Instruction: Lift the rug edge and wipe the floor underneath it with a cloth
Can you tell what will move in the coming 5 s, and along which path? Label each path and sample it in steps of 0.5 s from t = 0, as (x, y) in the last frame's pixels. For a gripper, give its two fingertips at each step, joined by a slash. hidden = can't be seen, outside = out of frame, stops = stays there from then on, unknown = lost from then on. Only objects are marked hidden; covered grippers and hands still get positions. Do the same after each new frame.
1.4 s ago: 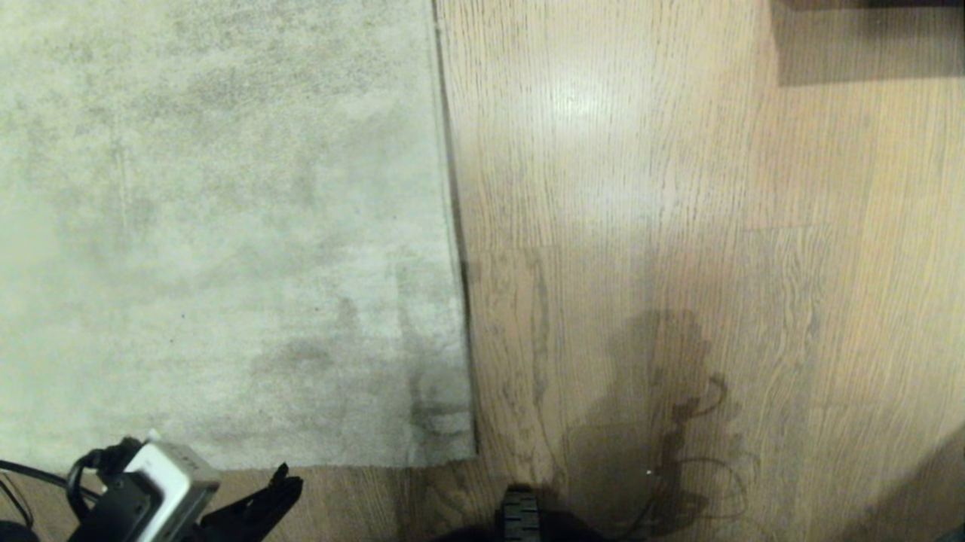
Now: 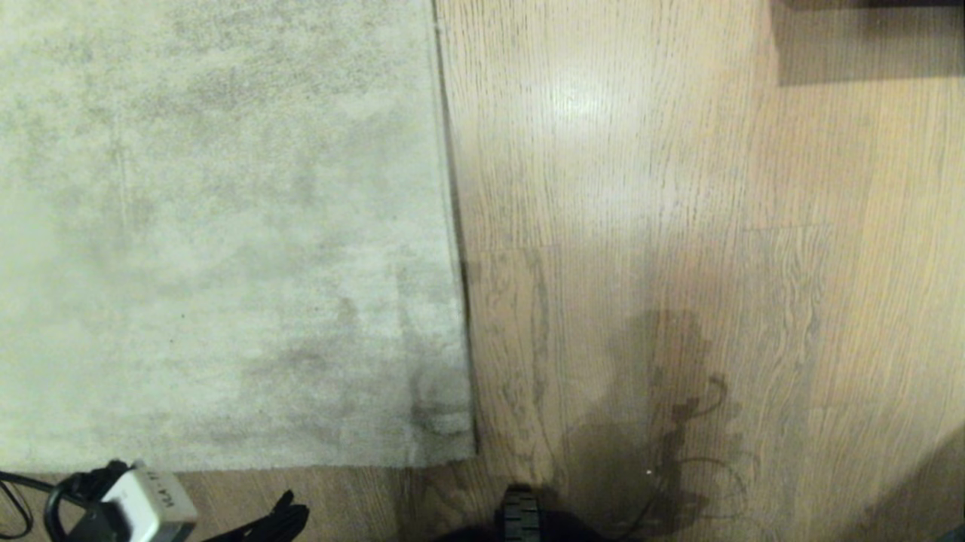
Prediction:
robot's left gripper: (309, 515)/(310, 517) (282, 494)/(284, 496) (246, 480)/(248, 482) (207, 485)/(209, 486) (194, 482)/(196, 483) (203, 476)/(205, 477) (205, 474)/(207, 475) (180, 471)/(182, 472) (131, 498)/(133, 499) (116, 532)/(119, 533) outside

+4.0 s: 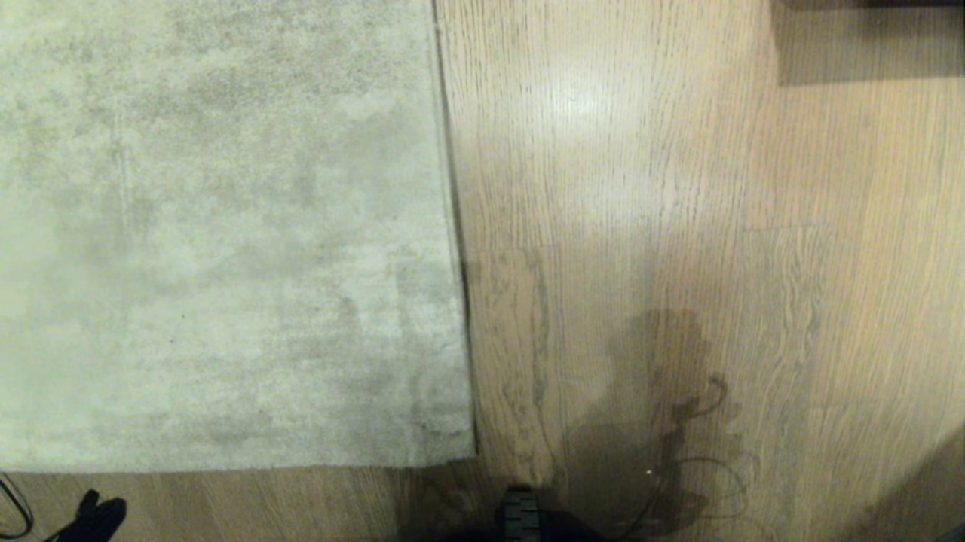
robot's left gripper: (131, 498)/(133, 499) (116, 532)/(119, 533) outside outside outside stops

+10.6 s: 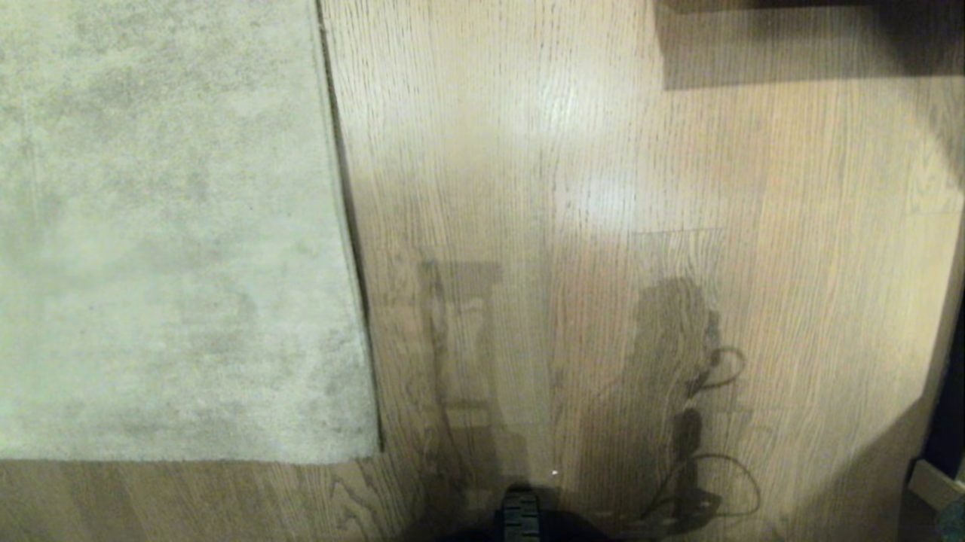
dark gray cloth: (960, 527) (932, 411) (877, 340) (830, 289) (815, 284) (805, 284) stops
robot's right gripper: outside (950, 390)/outside (854, 295)/(874, 294) (827, 279)/(844, 279) (811, 276)/(827, 277) (801, 279)/(826, 281) (785, 281)/(840, 286) (787, 293)/(855, 299) (797, 304)/(874, 311) (823, 317)/(910, 324) (858, 332)/(952, 339)

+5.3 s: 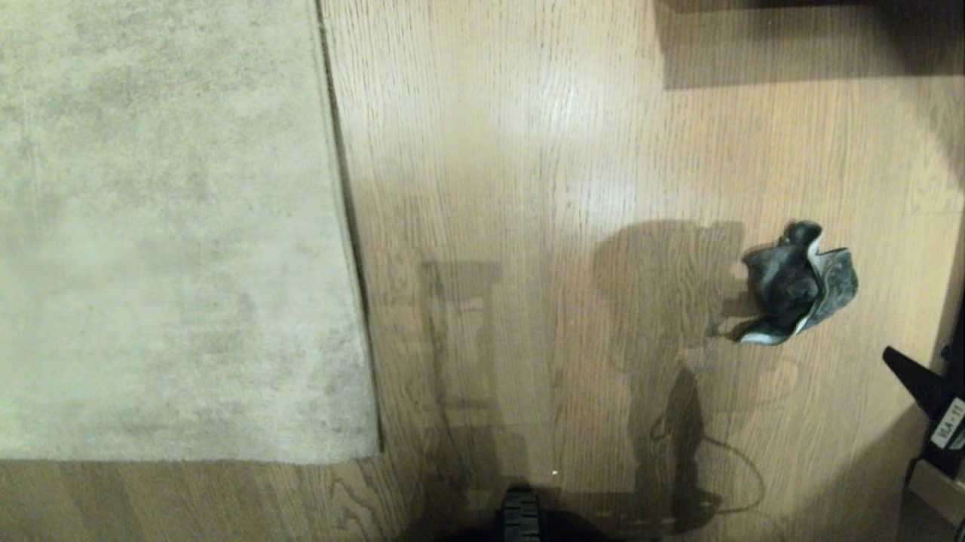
robot's right gripper: (896, 349)/(959, 353) outside outside outside outside outside stops

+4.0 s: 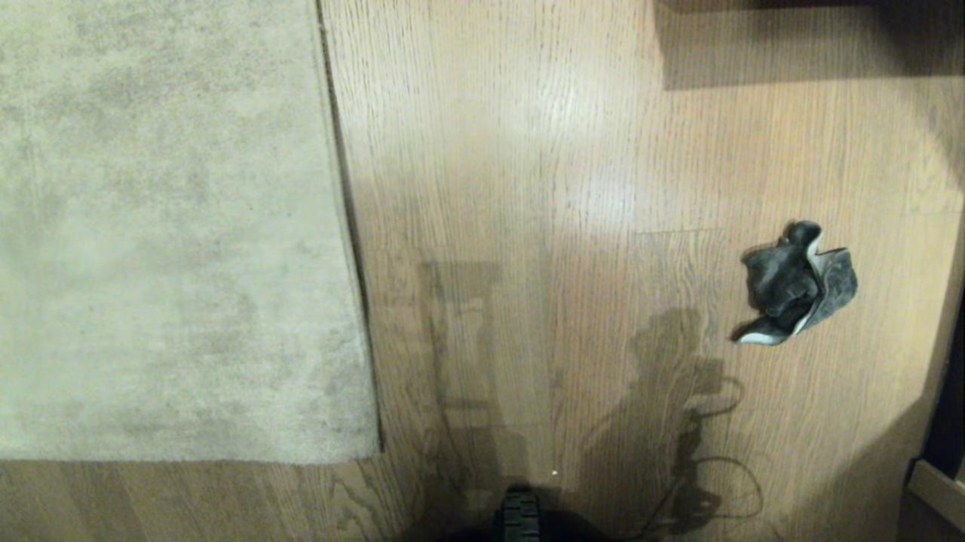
dark gray cloth: (799, 285) (798, 285) (797, 286) (792, 289) (768, 305) (745, 320) (724, 336) (710, 353) (699, 371) (690, 390) (683, 409)

